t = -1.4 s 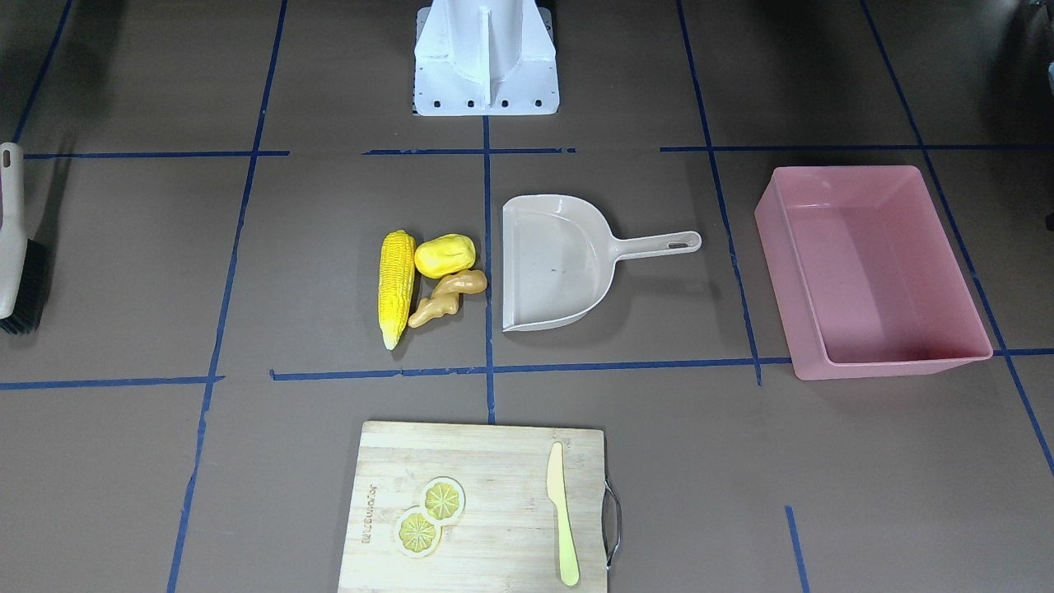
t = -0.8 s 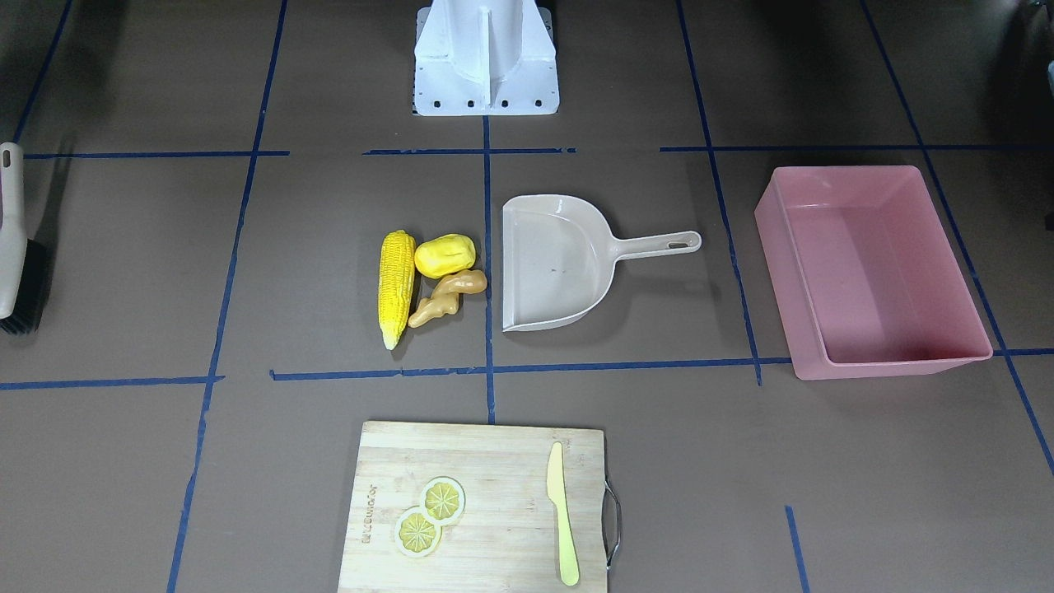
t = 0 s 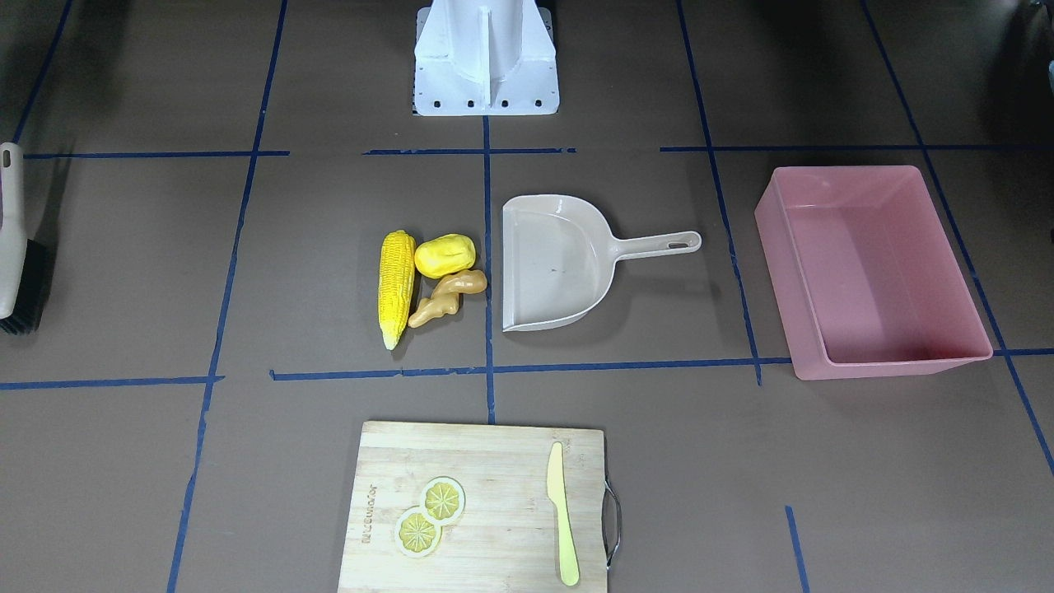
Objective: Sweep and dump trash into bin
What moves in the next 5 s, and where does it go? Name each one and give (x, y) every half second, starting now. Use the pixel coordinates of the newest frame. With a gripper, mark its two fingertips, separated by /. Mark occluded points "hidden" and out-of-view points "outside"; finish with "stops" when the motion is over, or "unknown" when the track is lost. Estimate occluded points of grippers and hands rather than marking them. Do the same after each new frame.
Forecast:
robot's left gripper: outside outside outside outside outside outside/(1042, 256) (956, 319)/(887, 274) (747, 297)/(704, 240) (616, 257)/(594, 202) (629, 267)/(617, 216) (651, 272)/(639, 223)
robot's right gripper: outside outside (9, 202)/outside (39, 191)/outside (34, 196)/(9, 199) (36, 200)/(18, 202) (34, 202)/(17, 204) (37, 206)/(20, 208) stops

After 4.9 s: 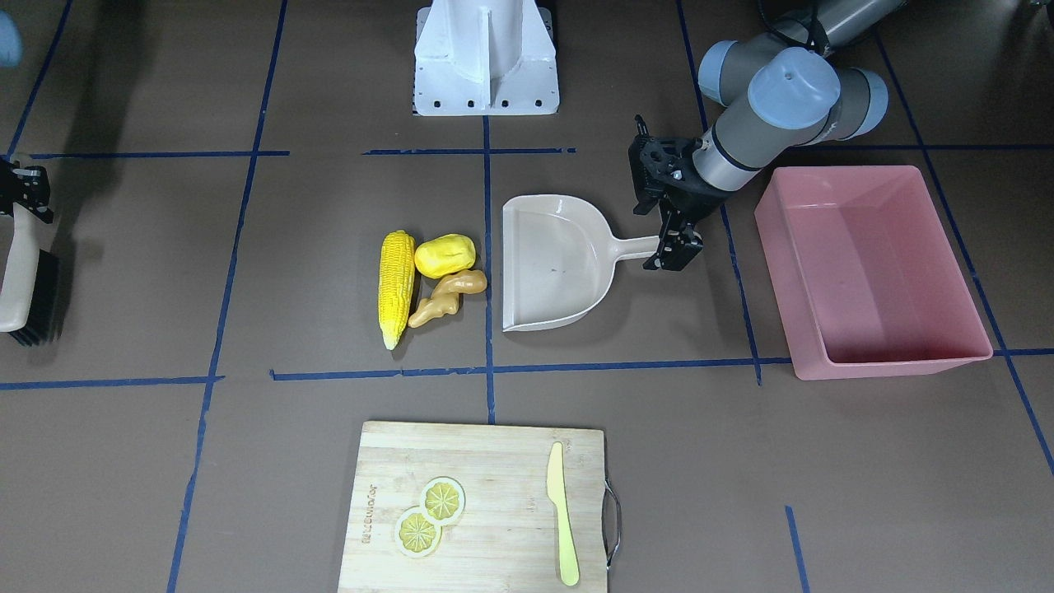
white brush with black bristles: (25, 260) (25, 260) (25, 260) (25, 260) (25, 260) (27, 259) (43, 258) (73, 255) (115, 252) (196, 242) (278, 232)
robot's left gripper: (649, 271)/(637, 222) (653, 277)/(641, 228) (655, 286)/(643, 240) (647, 280)/(639, 248) (642, 272)/(637, 255) (650, 274)/(645, 257) (652, 263)/(648, 246) (637, 260)/(634, 244) stops
robot's right gripper: (41, 209)/(24, 211) (41, 209)/(24, 211) (41, 209)/(24, 211) (41, 209)/(24, 211) (41, 209)/(24, 211) (45, 209)/(28, 211) (56, 201)/(39, 203) (79, 197)/(62, 198) (140, 201)/(124, 202) (212, 197)/(197, 198) (297, 184)/(283, 185)

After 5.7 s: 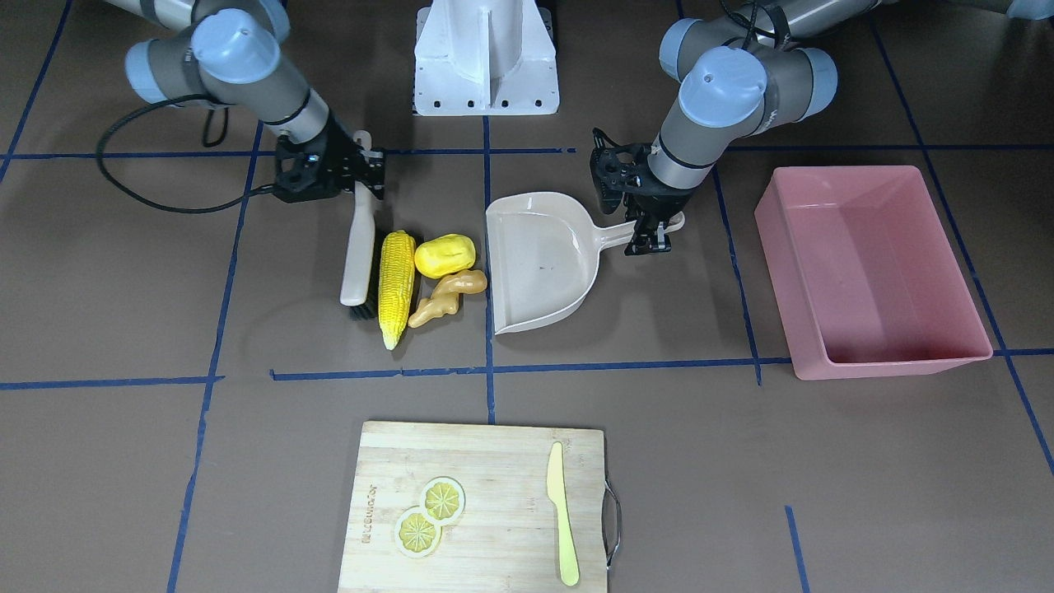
white brush with black bristles: (361, 241) (404, 238) (433, 239) (464, 224) (491, 205) (481, 202) (472, 198) (445, 208) (408, 229) (371, 249) (348, 261)
yellow corn cob: (395, 287) (435, 288) (465, 291) (497, 289) (527, 285) (527, 285) (527, 285) (528, 285) stops
yellow potato: (445, 255) (480, 248) (504, 243) (530, 241) (555, 241) stops
tan ginger root: (448, 296) (469, 314) (487, 327) (494, 326) (497, 321) stops
robot's right gripper: (380, 198)/(366, 199) (423, 197)/(409, 198) (459, 198)/(444, 200) (486, 185)/(472, 188) (501, 176)/(487, 179) (501, 172)/(487, 176) (484, 167)/(470, 170) (464, 172)/(449, 174) (408, 196)/(393, 198) (370, 211)/(354, 213) (351, 217)/(335, 219)

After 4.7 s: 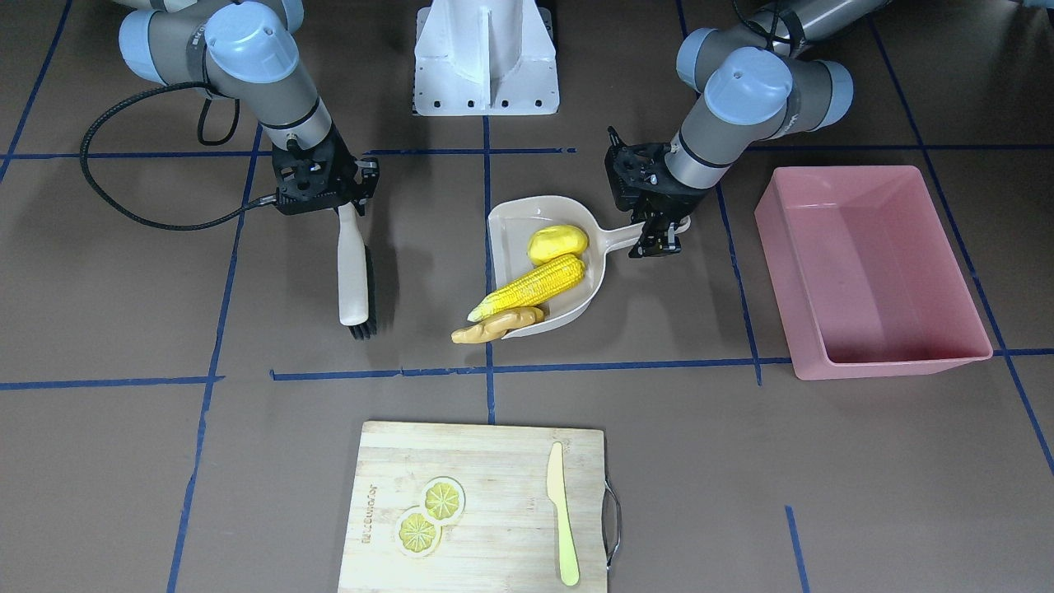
white brush with black bristles: (354, 259) (342, 262) (336, 265) (334, 267) (333, 268) (318, 273) (308, 276) stops
white dustpan: (557, 260) (566, 254) (604, 243) (661, 235) (726, 236) (845, 254) (926, 267) (959, 275) (969, 264) (976, 268) (980, 270)
yellow corn cob: (530, 287) (540, 280) (578, 270) (637, 264) (706, 265) (833, 283) (921, 294) (957, 293) (926, 253) stops
yellow potato: (558, 244) (567, 237) (603, 224) (660, 215) (726, 216) (842, 232) (923, 244) (954, 249) (938, 224) (947, 229) (951, 233)
tan ginger root: (497, 324) (507, 317) (545, 309) (604, 305) (676, 309) (813, 331) (906, 341) (939, 335) (877, 288) (824, 284) (815, 283)
robot's left gripper: (634, 263)/(629, 247) (640, 258)/(635, 242) (680, 248)/(675, 231) (750, 239)/(743, 219) (849, 246)/(841, 226) (956, 256)/(944, 236) (1023, 258)/(1007, 239) (1052, 259)/(1034, 242) outside/(1040, 238) outside outside
robot's right gripper: (361, 214)/(345, 217) (345, 218)/(329, 221) (338, 220)/(323, 223) (337, 222)/(321, 224) (336, 223)/(320, 225) (319, 229)/(303, 232) (311, 227)/(294, 230) stops

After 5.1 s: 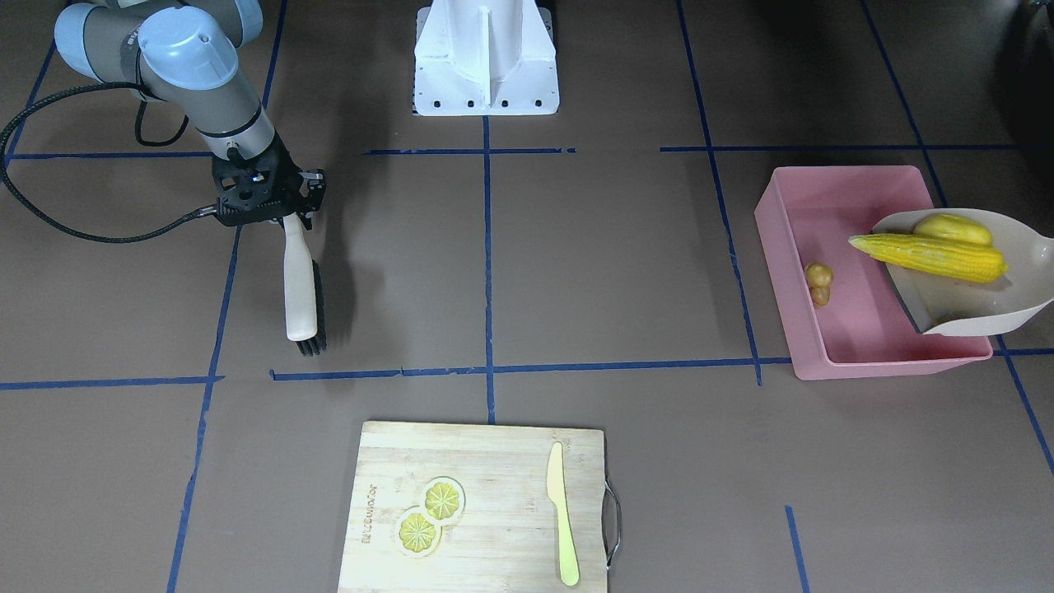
white dustpan: (982, 270) (977, 270) (984, 269) (993, 266) (1002, 253) (1011, 241) (980, 252) (896, 254) (705, 237) (607, 222) (570, 233)
yellow corn cob: (934, 255) (932, 255) (941, 254) (938, 259) (887, 283) (837, 306) stops
yellow potato: (952, 234) (950, 227) (957, 224) (947, 221) (872, 217) (797, 212) stops
tan ginger root: (815, 283) (815, 283) (815, 283) (815, 283) (814, 281) (814, 278) (805, 268) (799, 260) stops
robot's left gripper: outside outside outside outside outside outside outside (1025, 219)/(1007, 199) (815, 214)/(803, 194) (688, 217)/(682, 200) (646, 228)/(642, 212)

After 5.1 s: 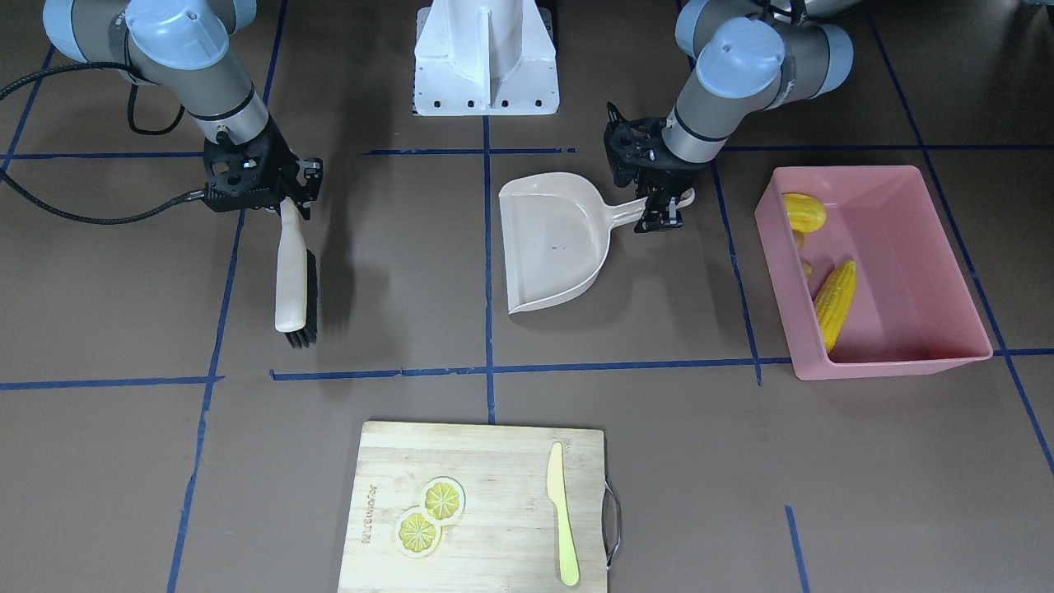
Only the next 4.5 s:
white brush with black bristles: (295, 267) (296, 267) (296, 267) (296, 267) (296, 268) (295, 268) (260, 267) (211, 265) (151, 261) (52, 252)
robot's left gripper: (640, 236)/(635, 220) (624, 250)/(616, 223) (639, 259)/(622, 213) (711, 251)/(681, 203) (885, 263)/(825, 221) outside/(1042, 223) outside outside outside outside
robot's right gripper: (305, 217)/(288, 219) (306, 217)/(289, 219) (307, 217)/(290, 219) (306, 218)/(289, 220) (306, 219)/(289, 221) (305, 220)/(288, 221) (304, 220)/(287, 222) (271, 219)/(253, 221) (127, 201)/(107, 203) (37, 193)/(19, 194)

